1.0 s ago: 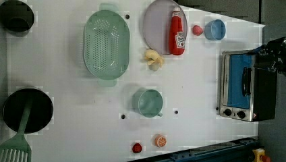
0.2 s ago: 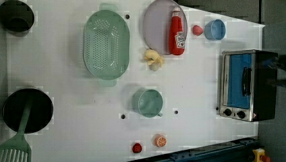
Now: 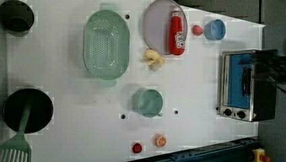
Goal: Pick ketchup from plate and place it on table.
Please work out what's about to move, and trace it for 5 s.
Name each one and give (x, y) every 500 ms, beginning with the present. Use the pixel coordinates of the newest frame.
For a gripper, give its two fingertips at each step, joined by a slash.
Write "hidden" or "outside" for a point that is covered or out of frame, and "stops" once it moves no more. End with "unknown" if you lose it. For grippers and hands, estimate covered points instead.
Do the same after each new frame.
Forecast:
red ketchup bottle: (177, 33) (177, 33) (177, 33) (177, 33) (176, 32) (174, 30) (175, 31) (177, 36) (207, 41) (238, 46) (217, 65)
black robot gripper: (239, 62)/(254, 77) (195, 66)/(210, 71) (186, 54)/(201, 58) (176, 48)/(189, 50) (172, 44)/(184, 46) (169, 40)/(181, 42) (170, 40)/(181, 42) (173, 44)/(184, 46) (202, 48)/(212, 52) (232, 53)/(242, 58) (211, 71)/(220, 75)

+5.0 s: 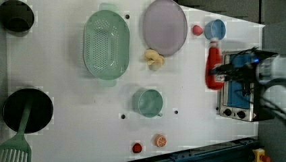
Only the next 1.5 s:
red ketchup bottle: (214, 66) (194, 79) (188, 77) (184, 78)
black robot gripper: (209, 72)/(218, 77) (188, 84)/(198, 88) (184, 81)/(194, 86) (191, 76)/(204, 84)

